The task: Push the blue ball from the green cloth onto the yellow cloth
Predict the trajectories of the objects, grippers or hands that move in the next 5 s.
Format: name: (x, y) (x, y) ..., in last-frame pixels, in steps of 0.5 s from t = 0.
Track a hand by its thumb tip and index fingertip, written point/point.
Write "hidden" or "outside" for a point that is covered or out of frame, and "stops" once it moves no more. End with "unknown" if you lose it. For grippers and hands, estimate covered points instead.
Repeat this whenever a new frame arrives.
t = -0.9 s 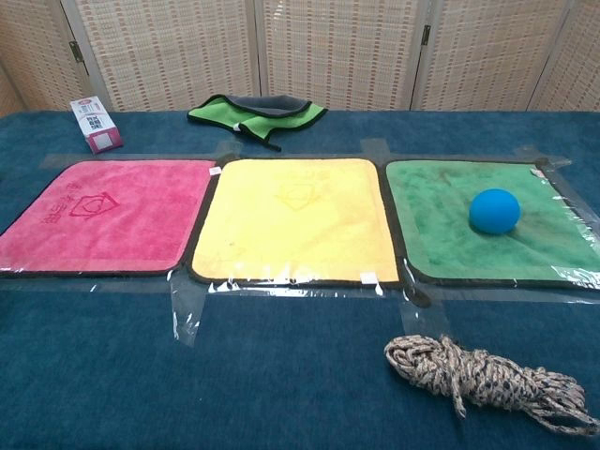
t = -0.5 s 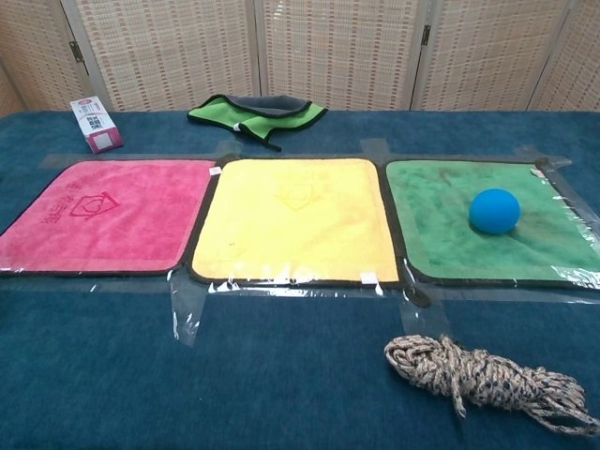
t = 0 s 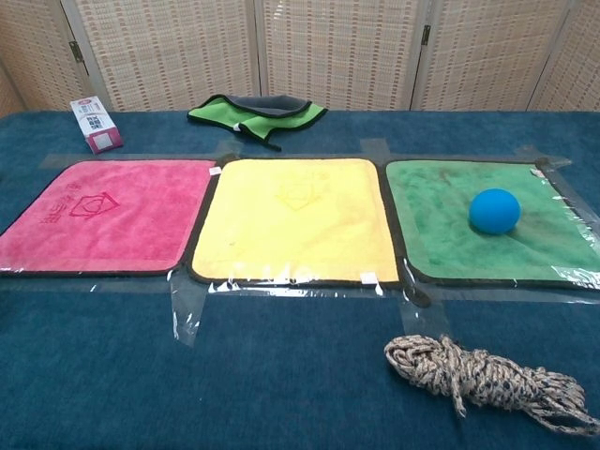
blue ball: (494, 211) (494, 211) (494, 211) (487, 212) (457, 219) (442, 222) (427, 220) (403, 221) (382, 227) (381, 227) (369, 221)
right robot hand: outside outside (560, 217)/(536, 132) (512, 213)/(486, 133) (480, 195)/(459, 111) (480, 206)/(455, 118) (465, 219)/(437, 132) (428, 210)/(403, 125) (419, 200)/(393, 111) (439, 229)/(400, 136) (385, 230)/(347, 142)

